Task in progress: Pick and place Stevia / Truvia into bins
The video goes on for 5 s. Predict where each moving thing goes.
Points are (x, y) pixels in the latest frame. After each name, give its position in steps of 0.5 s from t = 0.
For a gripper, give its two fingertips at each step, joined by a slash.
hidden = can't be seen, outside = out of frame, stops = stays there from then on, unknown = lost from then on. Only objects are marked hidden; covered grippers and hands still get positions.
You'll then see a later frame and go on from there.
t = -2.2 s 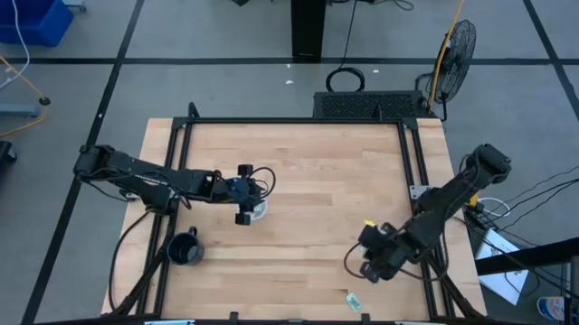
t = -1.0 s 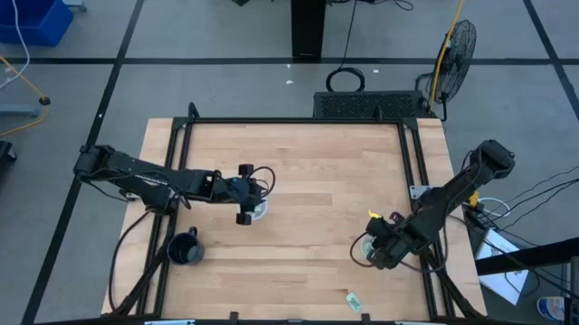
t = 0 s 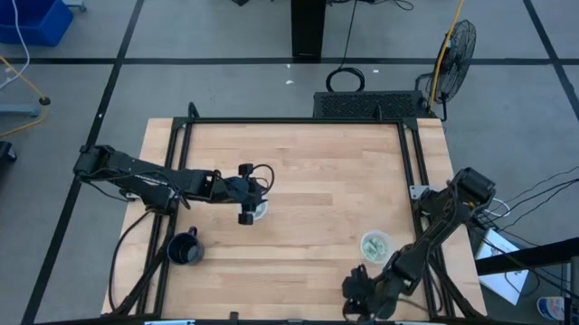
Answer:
green sweetener packet: hidden hidden hidden hidden hidden (315, 223) (315, 223) (314, 220) hidden (254, 207) (255, 206)
robot's left gripper: (267, 189)/(267, 199) (267, 189)/(267, 199) (267, 189)/(267, 199) (267, 189)/(266, 199) (275, 201)/(274, 211) (305, 220)/(303, 229) (314, 219)/(311, 228) (311, 218)/(311, 219) (302, 208)/(302, 209) (253, 205)/(253, 205) (254, 196)/(254, 199)
robot's right gripper: (344, 315)/(344, 315) (352, 311)/(352, 311) (349, 296)/(349, 296) (313, 227)/(313, 227) (312, 200)/(312, 200) (335, 185)/(335, 185) (340, 182)/(340, 182) (342, 183)/(342, 183) (340, 184)/(340, 184) stops

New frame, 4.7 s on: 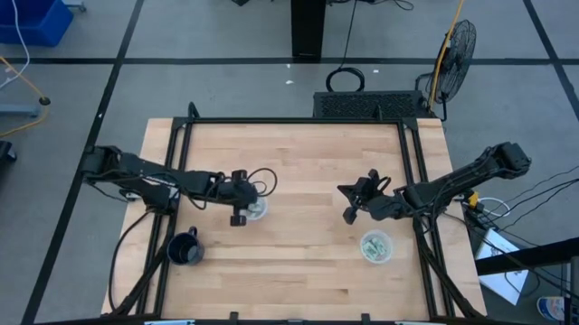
robot's left gripper: (254, 201)/(254, 201) (254, 195)/(254, 201) (241, 185)/(241, 194) (198, 164)/(199, 173) (189, 166)/(188, 175) (191, 167)/(189, 176) (217, 182)/(217, 191) (225, 190)/(223, 199) stops
robot's right gripper: (338, 186)/(338, 186) (336, 186)/(336, 186) (335, 194)/(335, 194) (355, 178)/(355, 178) (361, 173)/(361, 173) (373, 163)/(373, 163) (375, 162)/(375, 162) (373, 164)/(373, 164) (369, 169)/(369, 169) (364, 179)/(364, 179) (361, 194)/(361, 194)

